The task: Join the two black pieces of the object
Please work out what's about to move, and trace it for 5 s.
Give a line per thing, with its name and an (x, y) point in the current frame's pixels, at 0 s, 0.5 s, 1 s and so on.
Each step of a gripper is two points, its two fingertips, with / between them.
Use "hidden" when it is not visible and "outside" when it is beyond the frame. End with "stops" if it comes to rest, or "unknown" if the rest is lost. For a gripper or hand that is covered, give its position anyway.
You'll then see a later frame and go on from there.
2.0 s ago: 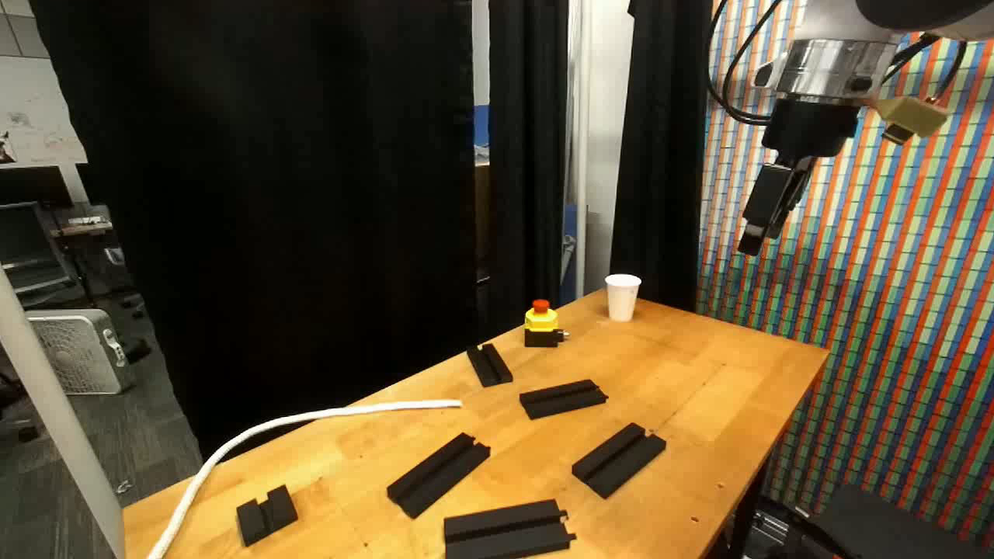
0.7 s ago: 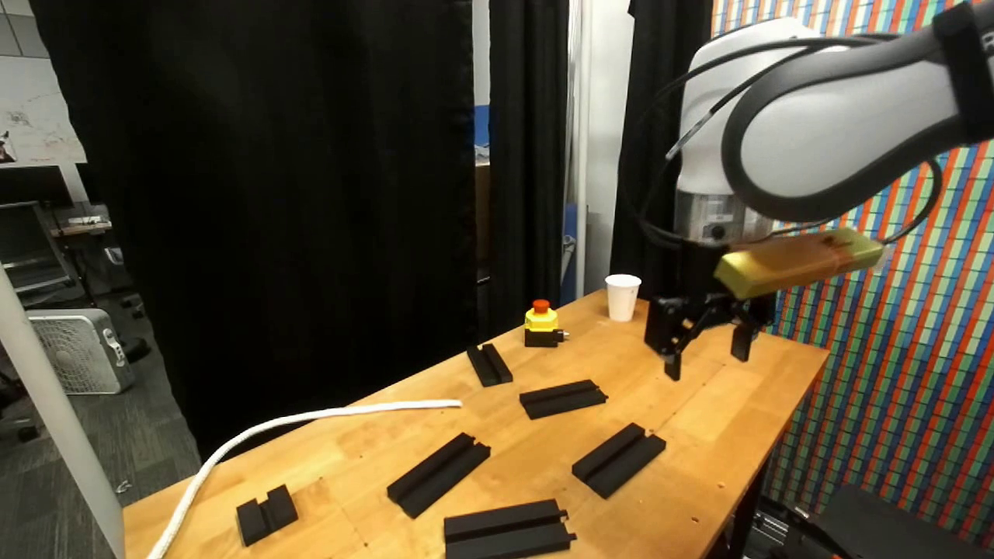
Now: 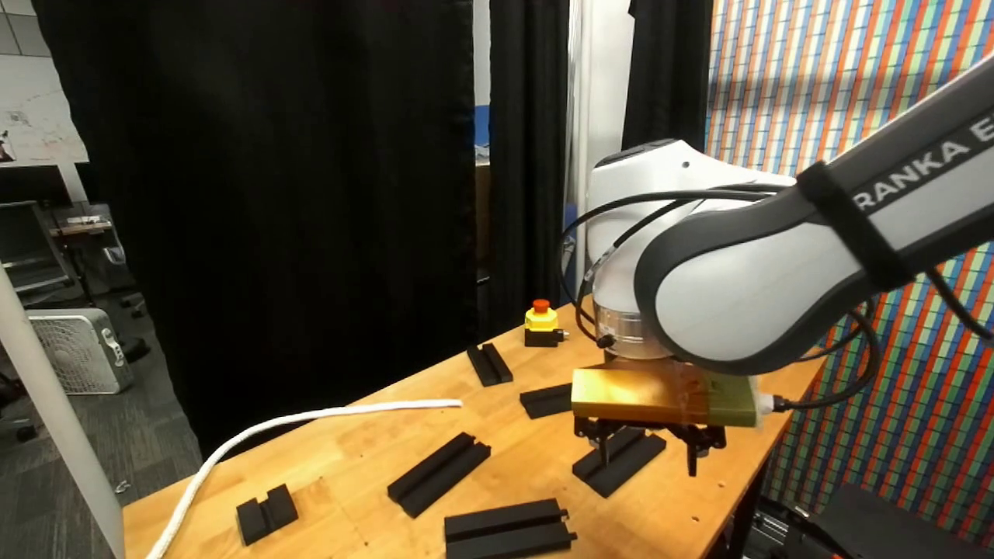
gripper: (687, 466)/(608, 460) (646, 503)/(582, 470) (611, 500)/(570, 453) (617, 472)/(579, 427) (593, 480)/(547, 446) (580, 453)/(531, 428) (619, 446)/(564, 428) (632, 479)/(579, 452) (626, 477)/(579, 443) (627, 479)/(585, 442) (628, 478)/(588, 440)

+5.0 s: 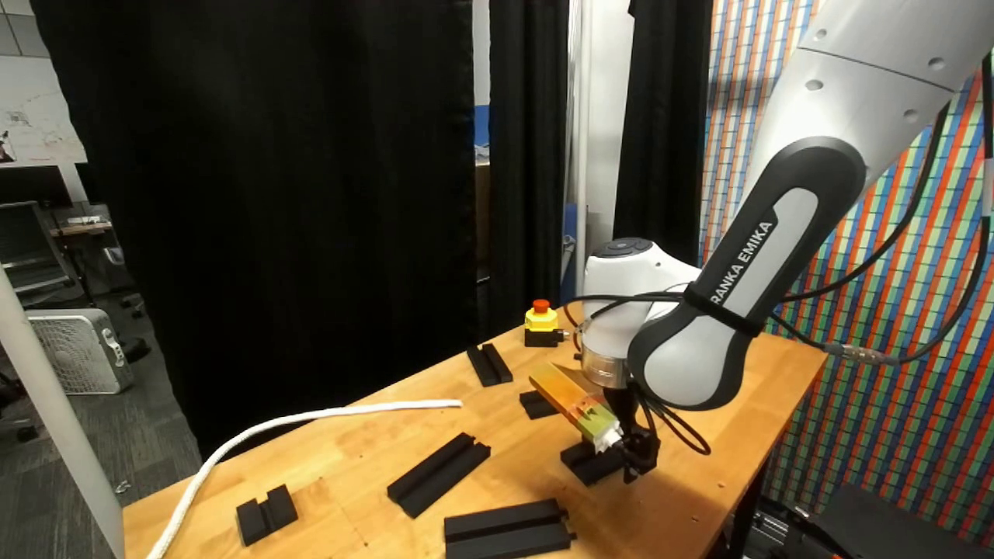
black grooved track piece: (610, 455) (610, 454) (610, 453) (614, 469) (618, 485) (622, 501) (633, 518) (634, 518) (627, 516) (618, 516) (609, 517)
gripper: (628, 478)/(588, 440) (621, 470)/(582, 434) (619, 476)/(582, 442) (608, 472)/(578, 446) (619, 512)/(582, 487) (633, 521)/(593, 495) (641, 544)/(603, 511) (637, 537)/(602, 501) (620, 537)/(590, 498) (606, 544)/(579, 501) (596, 541)/(571, 498)

